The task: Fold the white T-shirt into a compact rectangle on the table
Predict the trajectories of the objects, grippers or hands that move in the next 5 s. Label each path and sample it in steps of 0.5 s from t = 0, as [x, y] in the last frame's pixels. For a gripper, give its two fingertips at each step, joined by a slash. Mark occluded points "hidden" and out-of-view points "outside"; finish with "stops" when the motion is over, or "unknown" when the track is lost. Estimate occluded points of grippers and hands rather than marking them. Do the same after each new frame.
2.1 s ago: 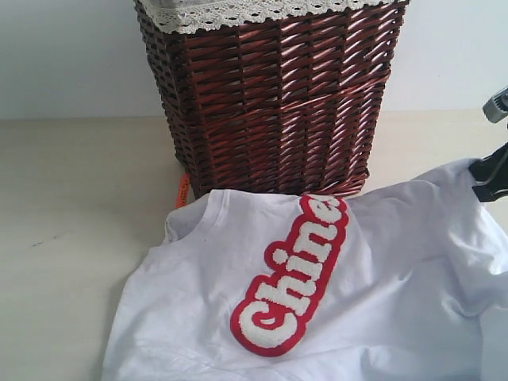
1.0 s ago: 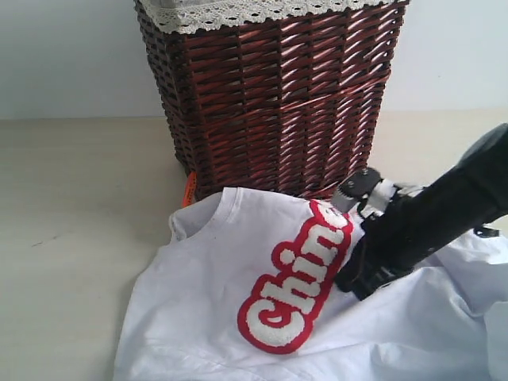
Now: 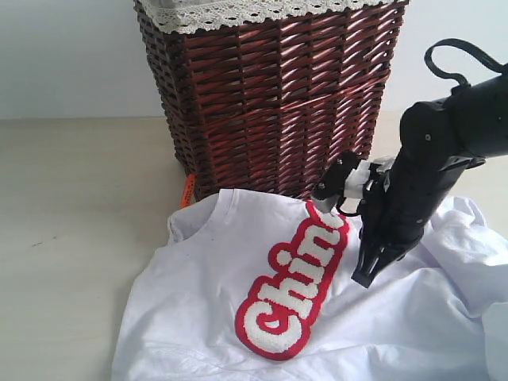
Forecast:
white T-shirt with red lettering: [316, 294] [293, 302] [277, 312] [275, 313] [276, 311] stops
robot's right gripper: [370, 262]/[370, 261] [320, 297]/[320, 297] [265, 308]/[265, 307] [391, 297]/[398, 272] [426, 311]/[431, 299] [414, 254]/[424, 241] [450, 266]/[454, 252] [488, 359]/[487, 353] [483, 329]/[506, 309] [483, 350]/[501, 333] [493, 337]/[506, 322]

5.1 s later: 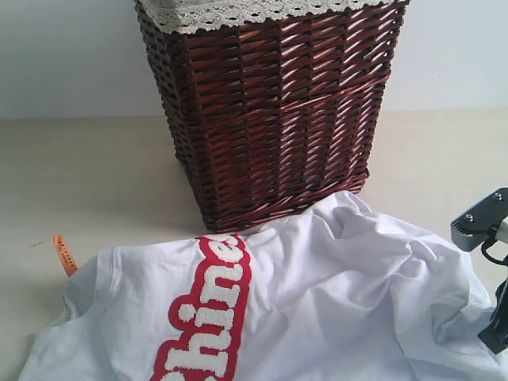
robot's right gripper: [496, 330]/[503, 323] outside outside outside outside outside outside [412, 207]/[429, 194] [355, 196]/[366, 189] [356, 210]/[367, 201] [367, 204]/[377, 196]

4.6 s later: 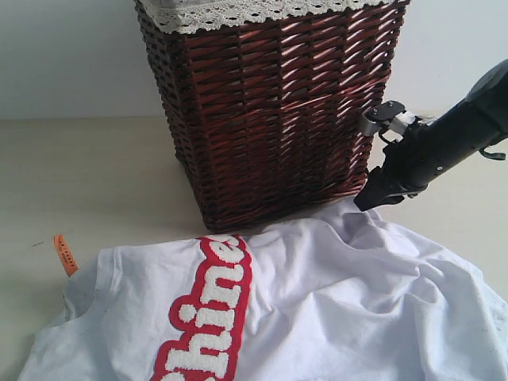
white T-shirt with red lettering: [278, 310] [278, 310] [278, 310] [278, 310] [278, 310] [278, 310] [284, 305] [301, 295] [310, 289] stops
robot's right gripper: [358, 206]/[369, 197] [366, 208]/[376, 200] [368, 214]/[370, 213] [363, 215]/[373, 206] [364, 211]/[373, 202] [364, 225]/[371, 217] [378, 214]/[379, 213] [416, 173]/[417, 173] [410, 173]/[425, 154] [478, 208]/[488, 191] [462, 221]/[467, 214]

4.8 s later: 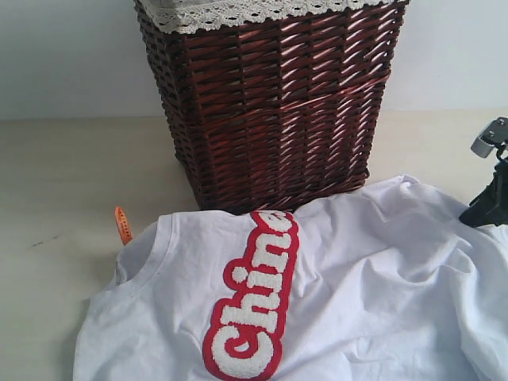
white T-shirt with red lettering: [310, 291] [309, 291] [308, 291] [300, 298] [295, 301] stops
robot's right gripper: [463, 222]/[474, 208] [464, 211]/[464, 210] [465, 250]/[465, 249] [496, 356]/[492, 338] [502, 268]/outside [505, 340]/outside [506, 333]/outside [442, 259]/[451, 252] [467, 301]/[476, 294] [465, 300]/[474, 293] [440, 293]/[447, 287]

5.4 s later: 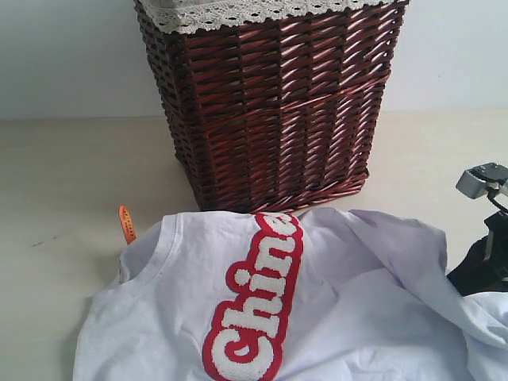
white T-shirt with red lettering: [294, 302] [301, 298] [308, 294] [315, 291] [316, 291] [316, 291] [320, 289] [334, 286] stops
robot's right gripper: [441, 292]/[447, 287] [455, 266]/[456, 266] [505, 198]/[506, 198] [506, 156]/[506, 156] [490, 127]/outside outside outside outside [483, 277]/[486, 273] [448, 377]/[448, 376] outside

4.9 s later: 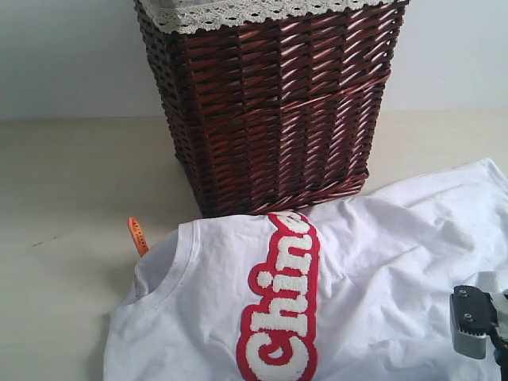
robot's left gripper: outside outside outside outside outside outside outside outside outside outside [121, 235]/[127, 243]
robot's right gripper: outside [435, 316]/[435, 316] [441, 360]/[441, 360] outside outside outside stops

